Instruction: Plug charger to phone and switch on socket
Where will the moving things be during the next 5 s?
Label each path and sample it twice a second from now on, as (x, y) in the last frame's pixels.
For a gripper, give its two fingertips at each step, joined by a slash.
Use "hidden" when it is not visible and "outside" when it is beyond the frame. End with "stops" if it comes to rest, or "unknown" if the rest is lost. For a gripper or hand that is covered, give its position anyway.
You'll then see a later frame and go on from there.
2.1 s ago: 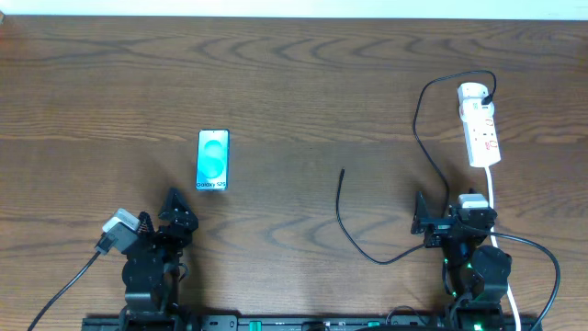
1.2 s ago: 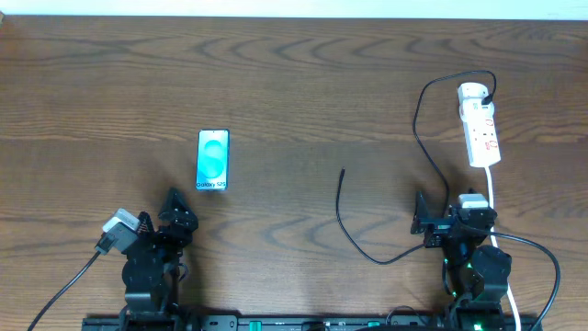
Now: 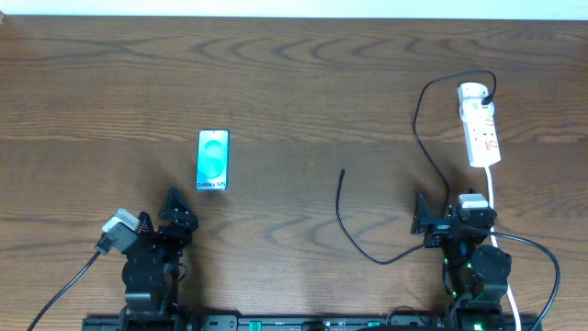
robot's left gripper: (147, 213)/(174, 191) (147, 213)/(174, 191) (147, 213)/(174, 191) (150, 210)/(179, 190) (131, 183)/(173, 165) (126, 135)/(181, 127) (149, 130)/(197, 125) (157, 129)/(202, 125) (155, 120)/(205, 117) (165, 134)/(211, 131) (172, 146)/(216, 143)

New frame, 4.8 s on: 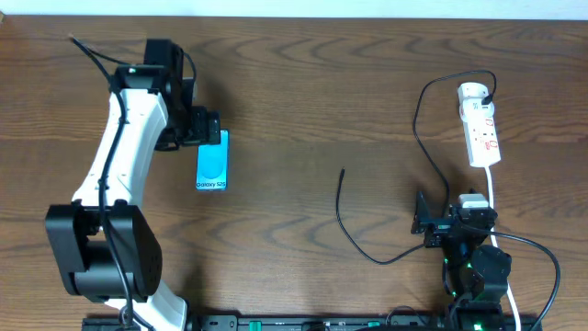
robot's left gripper: (170, 143)/(215, 140) (174, 146)/(217, 143) (179, 155)/(220, 152) (192, 148)/(232, 147) (194, 148)/(235, 148) (194, 147)/(235, 147) (195, 154)/(235, 154) stops

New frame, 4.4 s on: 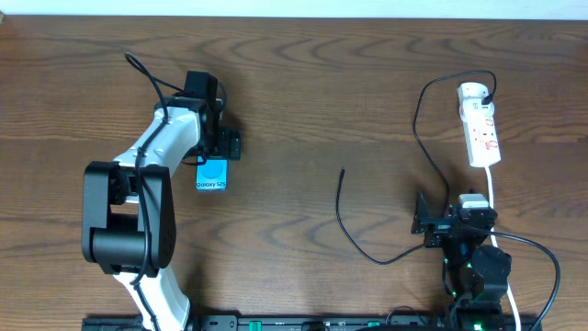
robot's left gripper: (193, 152)/(233, 153) (195, 156)/(234, 156) (195, 156)/(234, 156) (197, 157)/(236, 158) (197, 158)/(236, 158) (197, 160)/(236, 161) (202, 162)/(231, 162) stops

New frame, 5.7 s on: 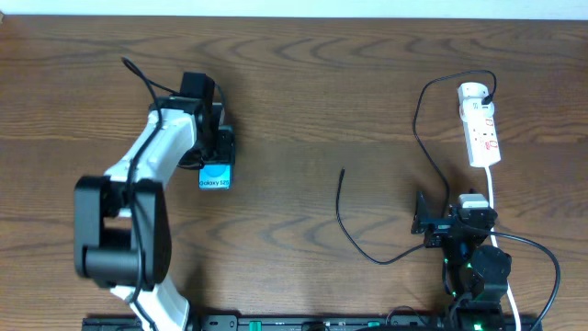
blue-screen Galaxy phone: (216, 157) (222, 139) (231, 126) (248, 129) (254, 121) (254, 118) (244, 123) (222, 151) (223, 166) stops
robot's left gripper: (202, 159)/(230, 159) (207, 136)/(237, 131) (217, 139)/(240, 119) (245, 146)/(255, 114) (259, 132)/(256, 93) (260, 133)/(257, 93) (247, 132)/(249, 96) (207, 167)/(219, 136) (212, 178)/(230, 152) stops
robot's right gripper: (419, 193)/(467, 191) (419, 193)/(467, 191) (419, 193)/(467, 191) (419, 193)/(467, 191) (419, 193)/(467, 191) (419, 193)/(467, 191) (419, 193)/(467, 191) (419, 193)/(467, 191) (419, 193)/(467, 191) (421, 181)/(471, 177) (403, 175)/(447, 164)

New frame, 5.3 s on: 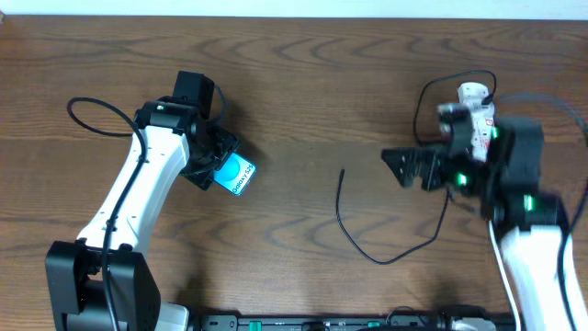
blue-screen Galaxy phone: (225, 167) (225, 167) (233, 164) (243, 159) (245, 157) (244, 156) (250, 155) (254, 159) (255, 161) stops
robot's left gripper: (212, 178)/(231, 152) (212, 178)/(231, 152) (219, 179)/(233, 151) (237, 174)/(248, 144) (238, 170)/(249, 141) (239, 171)/(249, 141) (247, 172)/(255, 141) (252, 176)/(258, 144) (255, 178)/(260, 146) (251, 182)/(256, 151) (254, 183)/(259, 151)
robot's right gripper: (382, 151)/(417, 145) (344, 122)/(359, 124) (293, 145)/(315, 150) (279, 147)/(304, 153) (282, 142)/(297, 147) (268, 147)/(282, 150) (266, 148)/(279, 152) (263, 152)/(276, 154) (265, 152)/(277, 154) stops

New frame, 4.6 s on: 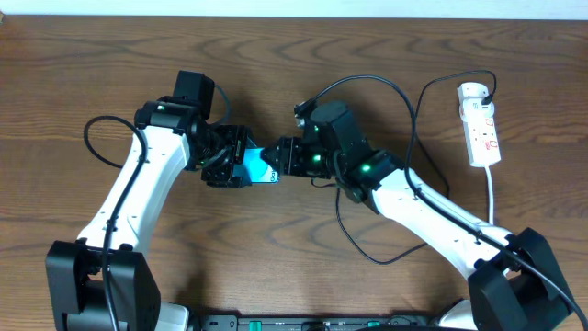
blue-screen Galaxy phone: (252, 165) (257, 165) (258, 165) (259, 165) (260, 166) (262, 170) (264, 169) (287, 161) (299, 126) (301, 103) (298, 97)
robot's left gripper: (250, 182)/(255, 151) (254, 183)/(259, 151) (254, 182)/(259, 151) (257, 183)/(262, 151) (257, 183)/(262, 152) (259, 181)/(264, 153) (262, 168)/(262, 165) (246, 178)/(258, 141) (237, 158)/(254, 120) (246, 135)/(261, 101) (248, 126)/(263, 94)
robot's right gripper: (262, 155)/(275, 157) (265, 156)/(276, 158) (267, 156)/(275, 158) (267, 156)/(274, 158) (270, 156)/(273, 157) (272, 158)/(272, 158) (275, 158)/(275, 158) (296, 155)/(296, 155) (315, 114)/(315, 114) (318, 94)/(318, 94) (316, 91)/(316, 91)

